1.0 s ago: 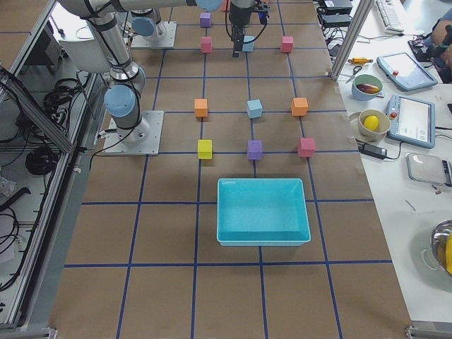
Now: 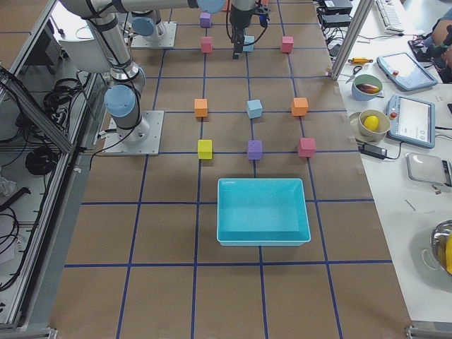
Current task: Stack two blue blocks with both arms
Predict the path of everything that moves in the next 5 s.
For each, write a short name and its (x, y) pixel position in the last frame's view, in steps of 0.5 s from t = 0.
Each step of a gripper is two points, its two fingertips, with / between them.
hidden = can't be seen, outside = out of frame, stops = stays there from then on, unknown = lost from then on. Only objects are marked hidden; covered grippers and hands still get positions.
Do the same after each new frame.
light blue block: (254, 109) (254, 109) (254, 109) (254, 109) (254, 109) (254, 106) (251, 97) (241, 84) (231, 71) stops
right gripper: (235, 59)/(236, 53) (252, 75)/(253, 69) (262, 89)/(264, 83) (260, 98)/(260, 91) (258, 108)/(257, 100) (257, 111)/(254, 103) (254, 101)/(253, 94) (244, 88)/(242, 81) (234, 75)/(232, 69) stops

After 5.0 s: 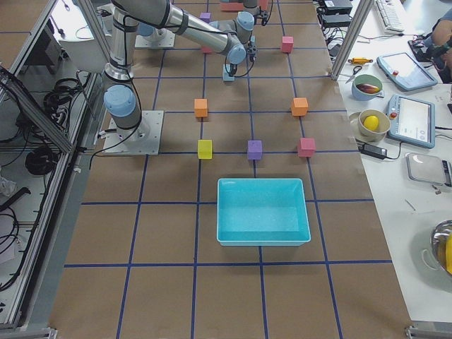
light blue block: (248, 44) (249, 40) (250, 37) hidden hidden (231, 60) stops
right gripper: (232, 76)/(230, 69) (235, 75)/(234, 68) (241, 74)/(240, 67) (250, 70)/(250, 64) (250, 66)/(251, 60) (251, 61)/(252, 55) (252, 61)/(253, 54) (253, 60)/(254, 54) (253, 60)/(254, 54) (251, 60)/(251, 54) (248, 61)/(249, 54)
left gripper: (248, 46)/(248, 40) (249, 42)/(249, 36) (245, 40)/(245, 34) (235, 44)/(235, 38) (233, 52)/(233, 46) (231, 61)/(231, 55) (230, 64)/(230, 58) (231, 66)/(231, 58) outside outside outside

